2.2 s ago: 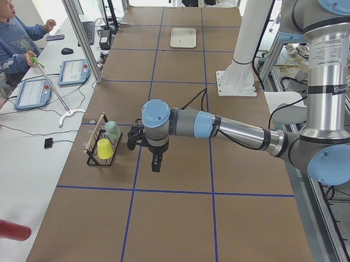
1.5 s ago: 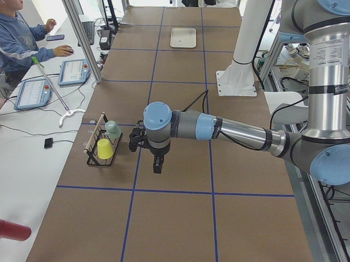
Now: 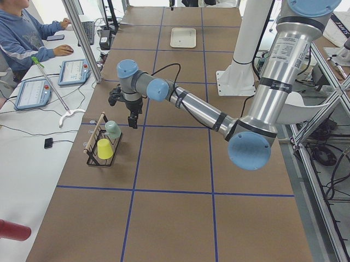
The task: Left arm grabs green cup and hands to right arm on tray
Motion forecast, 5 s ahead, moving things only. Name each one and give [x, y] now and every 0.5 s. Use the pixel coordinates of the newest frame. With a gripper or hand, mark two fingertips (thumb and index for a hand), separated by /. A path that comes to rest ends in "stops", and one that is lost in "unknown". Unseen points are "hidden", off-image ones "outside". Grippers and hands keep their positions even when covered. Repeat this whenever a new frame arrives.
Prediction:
pale green cup: [113, 130] [113, 130] [113, 130] [113, 130] [113, 130] [113, 130] [113, 130] [111, 128] [109, 125] [114, 115] [120, 104]
hand on the left: [69, 47]/[74, 51] [69, 47]/[73, 51] [68, 47]/[73, 51] [68, 47]/[73, 51] [68, 47]/[73, 51] [67, 44]/[72, 47] [65, 40]/[71, 43] [69, 39]/[75, 42] [73, 39]/[79, 42] [72, 42]/[78, 45] [70, 46]/[75, 49]
robot's left gripper: [135, 128]/[139, 114] [124, 124]/[129, 112] [121, 130]/[124, 117] [118, 131]/[120, 119] [116, 133]/[118, 121] [115, 132]/[116, 120] [113, 132]/[115, 121] [112, 132]/[113, 122] [109, 128]/[110, 119] [105, 120]/[106, 111] [116, 112]/[116, 103]

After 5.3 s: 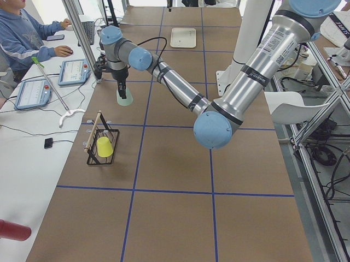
pale green cup: [124, 97] [136, 73] [143, 55] [149, 39] [149, 29] [156, 26] [163, 24] [169, 21] [176, 19] [179, 18] [179, 17]
hand on the right: [69, 24]/[73, 23] [66, 24]/[71, 22] [72, 24]/[78, 22] [77, 25]/[84, 21] stops
robot's left gripper: [124, 99]/[124, 90] [138, 75]/[136, 65] [150, 56]/[147, 45] [152, 43]/[149, 32] [154, 37]/[149, 26] [158, 34]/[153, 23] [167, 29]/[162, 18] [172, 33]/[167, 23] [180, 29]/[174, 19] [183, 27]/[177, 18] [183, 26]/[177, 17]
robot's right gripper: [170, 12]/[169, 9] [164, 16]/[164, 12] [159, 20]/[160, 19] [158, 25]/[160, 26] [159, 24]/[162, 27] [162, 21]/[165, 27] [167, 19]/[171, 29] [175, 18]/[179, 30] [178, 17]/[182, 29] [181, 16]/[185, 29] [182, 16]/[186, 28]

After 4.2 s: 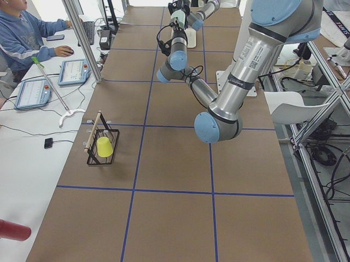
pale green cup: [178, 18] [179, 17] [180, 17] [180, 16] [181, 16] [183, 16] [182, 17] [180, 21] [178, 27] [176, 33] [178, 31]
hand on the left: [69, 48]/[74, 51] [69, 48]/[74, 51] [69, 47]/[74, 50] [69, 47]/[74, 50] [69, 47]/[74, 50] [69, 47]/[74, 51] [69, 47]/[74, 51] [69, 47]/[74, 51] [69, 47]/[74, 51] [69, 47]/[74, 51] [63, 42]/[68, 45]
hand on the right: [77, 25]/[83, 21] [77, 25]/[83, 22] [77, 25]/[83, 22] [77, 25]/[83, 22] [77, 25]/[83, 22] [77, 25]/[83, 22] [77, 25]/[83, 22] [77, 25]/[82, 22] [77, 25]/[82, 22] [77, 25]/[81, 22] [66, 26]/[70, 24]
robot's left gripper: [182, 28]/[176, 19] [183, 27]/[177, 18] [184, 25]/[178, 17] [183, 26]/[177, 17] [183, 26]/[177, 17] [185, 27]/[177, 16] [185, 28]/[176, 15] [176, 32]/[168, 18] [167, 42]/[162, 26] [162, 49]/[157, 32] [157, 55]/[151, 39]
robot's right gripper: [180, 17]/[184, 29] [182, 16]/[185, 29] [183, 17]/[185, 27] [183, 18]/[185, 25] [184, 19]/[185, 24] [185, 21]/[185, 21] [185, 21]/[185, 21] [181, 28]/[181, 28] [179, 35]/[179, 35] [179, 31]/[179, 31] [180, 26]/[180, 26]

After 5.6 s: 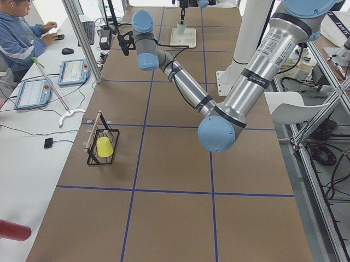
hand on the left: [56, 35]/[60, 37] [55, 36]/[58, 38] [53, 36]/[57, 39] [53, 37]/[57, 39] [57, 40]/[62, 42] [65, 44]/[69, 48] [69, 47]/[74, 51] stops
hand on the right: [52, 27]/[57, 27] [52, 30]/[56, 30] [51, 34]/[56, 34] [50, 35]/[56, 34] [58, 32]/[64, 31] [70, 27]/[76, 26] [77, 25]/[84, 22] stops
robot's left gripper: [144, 59]/[138, 43] [140, 66]/[135, 50] [141, 66]/[136, 50] [141, 65]/[136, 49] [141, 65]/[136, 48] [139, 69]/[135, 52] [130, 89]/[128, 72] [120, 112]/[125, 98] [141, 144]/[148, 129] [157, 158]/[163, 141] [159, 160]/[165, 142]
robot's right gripper: [182, 25]/[182, 25] [183, 23]/[183, 23] [181, 24]/[181, 23] [182, 26]/[182, 26] [181, 28]/[181, 28] [179, 26]/[179, 23] [173, 10]/[173, 6] [170, 5]/[170, 1] [168, 3]/outside stops

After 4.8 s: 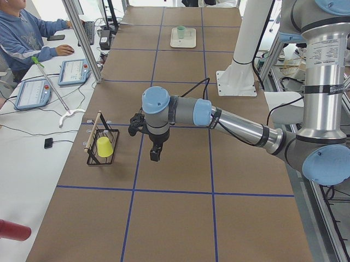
robot's left gripper: [158, 159]/[164, 141] [159, 161]/[165, 143] [160, 163]/[166, 145] [163, 175]/[166, 155] [163, 178]/[166, 158] [162, 177]/[165, 158] [158, 174]/[163, 155] [158, 168]/[163, 149] [159, 168]/[164, 149] [159, 166]/[164, 147] [158, 163]/[164, 144]

